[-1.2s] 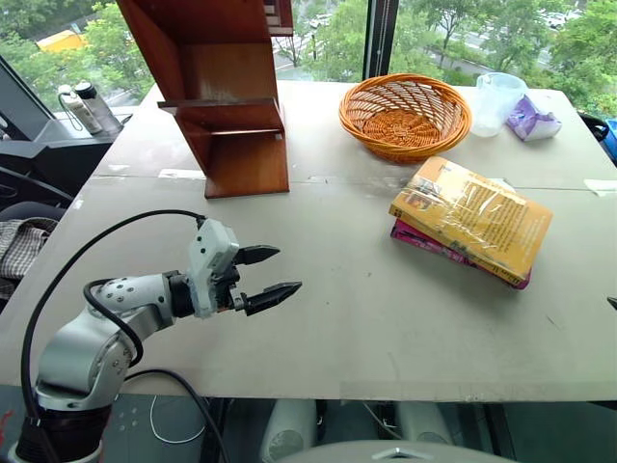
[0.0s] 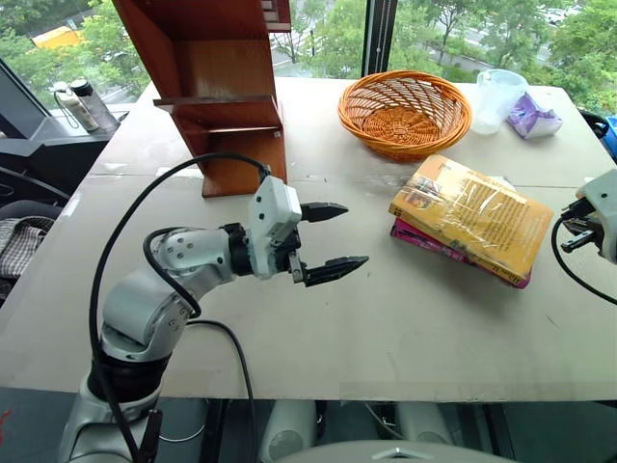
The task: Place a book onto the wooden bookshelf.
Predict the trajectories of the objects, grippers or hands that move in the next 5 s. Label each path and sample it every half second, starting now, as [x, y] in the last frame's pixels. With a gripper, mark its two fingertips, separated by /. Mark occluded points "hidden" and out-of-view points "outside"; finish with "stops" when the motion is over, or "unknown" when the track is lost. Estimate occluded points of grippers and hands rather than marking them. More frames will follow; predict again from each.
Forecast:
yellow book: [472, 217] [453, 215] [429, 213] [418, 212] [414, 213] [401, 217] [396, 219] [396, 219] [398, 220] [383, 208] [340, 129]
pink book: [467, 231] [450, 229] [430, 226] [422, 225] stops
left gripper: [349, 209]/[369, 258] [339, 217]/[360, 263] [329, 221]/[352, 265] [315, 225]/[339, 268] [294, 229]/[318, 271] [288, 234]/[312, 276] [291, 243]/[313, 273] [317, 244]/[334, 245] [349, 238]/[362, 221] [345, 227]/[356, 213] [303, 153]/[314, 142]
right gripper: [564, 221]/[562, 225] [535, 234]/[534, 239] [505, 251]/[505, 256] [494, 206]/[492, 211] [458, 189]/[457, 193] [439, 191]/[438, 195] [499, 202]/[489, 239] [557, 225]/[534, 283] [570, 246]/[538, 300] [560, 231]/[525, 283] [539, 182]/[508, 230]

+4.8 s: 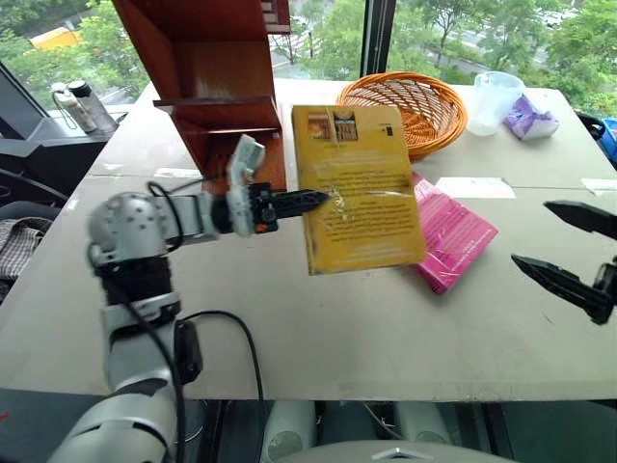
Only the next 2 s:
yellow book: [358, 188] [313, 41] [249, 48] [221, 78] [217, 82]
left gripper: [322, 209]/[330, 197] [274, 69]/[289, 60] [227, 63]/[227, 17] [215, 95]/[219, 7] [202, 111]/[195, 4]
right gripper: [543, 204]/[511, 256] [533, 150]/[504, 192] [521, 145]/[491, 187] [523, 134]/[491, 181] [530, 104]/[497, 152]

